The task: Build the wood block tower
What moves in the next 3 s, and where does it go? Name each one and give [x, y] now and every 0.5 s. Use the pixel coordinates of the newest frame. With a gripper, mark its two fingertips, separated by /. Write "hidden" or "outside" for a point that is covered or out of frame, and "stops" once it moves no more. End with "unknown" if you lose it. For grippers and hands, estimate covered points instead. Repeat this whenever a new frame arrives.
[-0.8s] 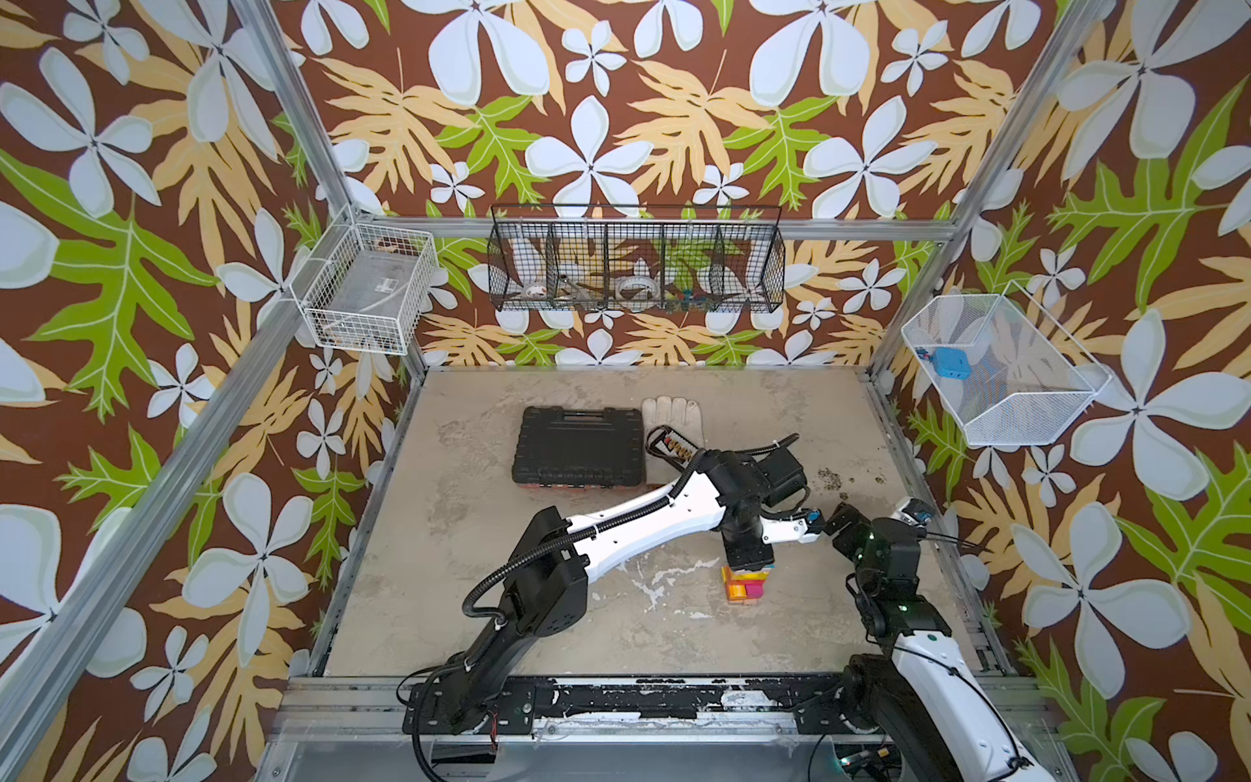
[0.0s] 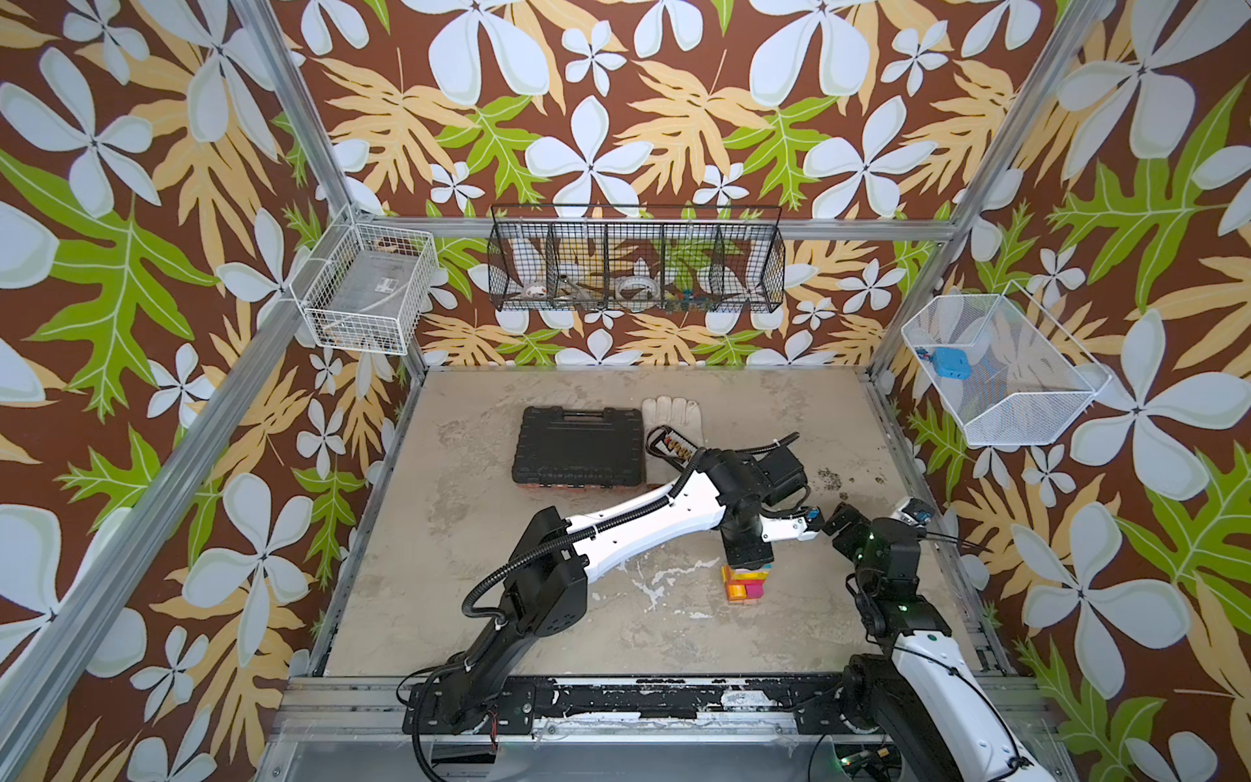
robot's left gripper: [751, 547]/[757, 571] [762, 531]/[775, 587] [720, 484]/[742, 550] [505, 439]/[560, 446] [443, 499]/[493, 482] [469, 483]/[518, 477] [471, 478]/[521, 474]
robot's right gripper: [841, 505]/[882, 537] [841, 505]/[882, 537] [840, 505]/[882, 537] [847, 487]/[890, 519] [809, 485]/[858, 497] [799, 481]/[850, 486] [799, 476]/[849, 480]

